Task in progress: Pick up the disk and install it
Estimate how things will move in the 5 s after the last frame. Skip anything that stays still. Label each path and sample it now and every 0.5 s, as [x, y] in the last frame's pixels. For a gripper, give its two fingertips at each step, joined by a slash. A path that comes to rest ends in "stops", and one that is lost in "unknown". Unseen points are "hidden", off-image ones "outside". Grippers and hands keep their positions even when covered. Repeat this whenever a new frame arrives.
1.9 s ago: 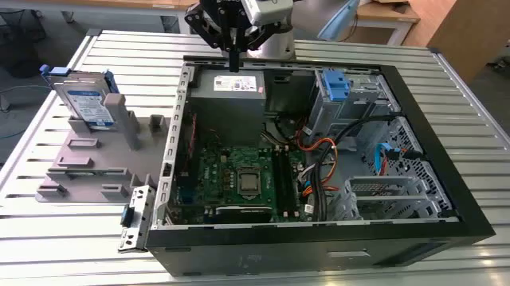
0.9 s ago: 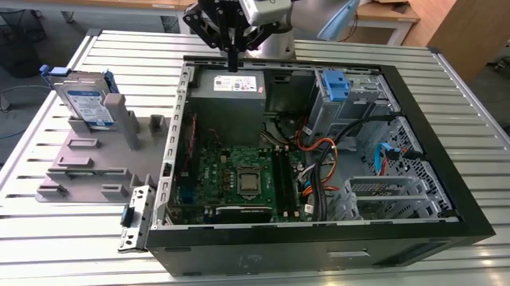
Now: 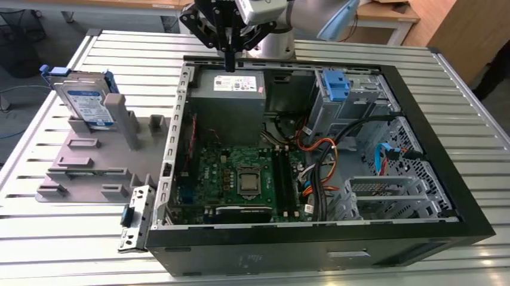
black robot gripper: [228, 71]/[233, 71] [228, 71]/[232, 71] [227, 71]/[232, 71] [227, 71]/[232, 71] [225, 71]/[229, 71] [222, 71]/[227, 71] [219, 71]/[224, 71] [218, 71]/[223, 71] [217, 71]/[222, 71] [215, 71]/[219, 71] [211, 71]/[216, 71]

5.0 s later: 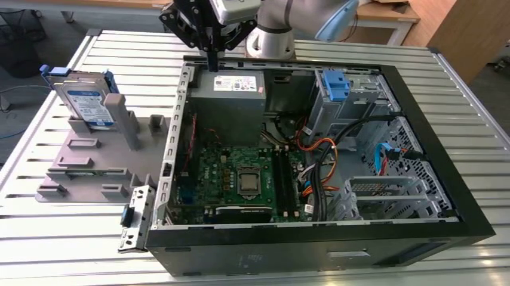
black robot gripper: [211, 71]/[216, 71] [207, 71]/[211, 71] [203, 71]/[208, 71] [203, 71]/[207, 71] [201, 71]/[206, 71] [199, 71]/[203, 71] [196, 71]/[201, 71] [193, 71]/[198, 71] stops

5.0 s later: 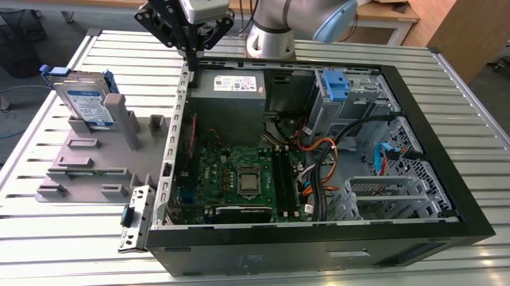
black robot gripper: [191, 71]/[196, 71] [188, 71]/[193, 71] [184, 71]/[189, 71] [181, 71]/[186, 71] [177, 71]/[181, 71] [172, 71]/[177, 71] [166, 71]/[171, 71] [159, 71]/[164, 71] [151, 71]/[155, 71] [142, 71]/[147, 71] [131, 72]/[136, 72]

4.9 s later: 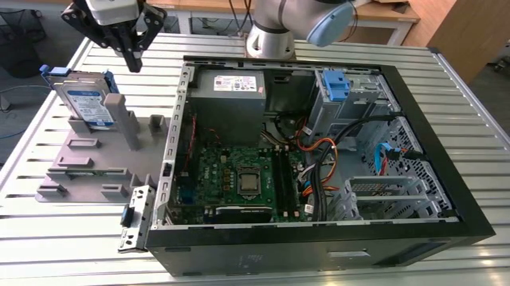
black robot gripper: [133, 71]/[138, 71] [125, 72]/[130, 72] [117, 73]/[122, 73] [110, 73]/[115, 73] [107, 73]/[111, 73] [106, 73]/[111, 73] [105, 73]/[110, 73] [104, 74]/[108, 74] [97, 74]/[102, 74] [93, 74]/[98, 74] [90, 74]/[95, 74]

